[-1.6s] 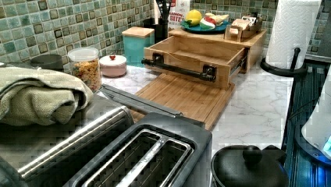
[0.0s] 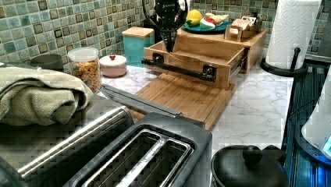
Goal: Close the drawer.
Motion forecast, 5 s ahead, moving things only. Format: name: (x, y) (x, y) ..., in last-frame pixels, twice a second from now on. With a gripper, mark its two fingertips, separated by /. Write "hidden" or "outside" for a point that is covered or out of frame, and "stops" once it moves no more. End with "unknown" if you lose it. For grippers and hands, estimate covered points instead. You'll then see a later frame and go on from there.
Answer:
wooden drawer with black handle: (195, 59) (195, 59) (195, 59) (195, 59) (195, 59) (198, 57) (203, 54) (210, 48) (215, 45) stops
black robot gripper: (169, 52)/(171, 52) (161, 59)/(163, 58) (160, 69)/(162, 68) (166, 79)/(169, 78) (169, 82)/(172, 81) (174, 79)/(177, 78) (182, 73)/(184, 72) (192, 65)/(195, 65) (199, 60)/(201, 59) stops

